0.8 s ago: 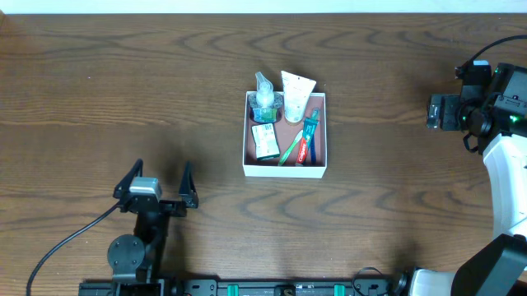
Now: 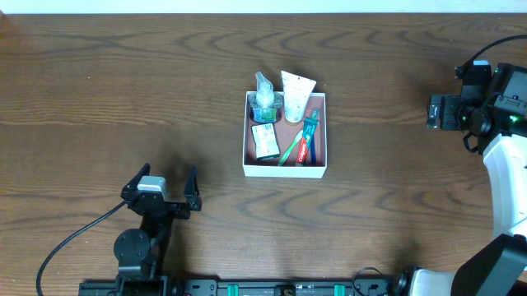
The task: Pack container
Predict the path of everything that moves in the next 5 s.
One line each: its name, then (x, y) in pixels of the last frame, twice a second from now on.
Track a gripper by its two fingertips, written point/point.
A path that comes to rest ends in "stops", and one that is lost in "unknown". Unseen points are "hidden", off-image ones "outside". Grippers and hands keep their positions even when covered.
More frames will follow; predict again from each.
right gripper: (429, 124)/(431, 100) (429, 124)/(431, 100) (392, 129)/(390, 106) (356, 134)/(350, 112) (298, 171)/(285, 154) (301, 177)/(311, 153) (346, 157)/(391, 126) (367, 164)/(416, 148) (369, 170)/(419, 158) (377, 167)/(427, 159) (380, 166)/(430, 159)

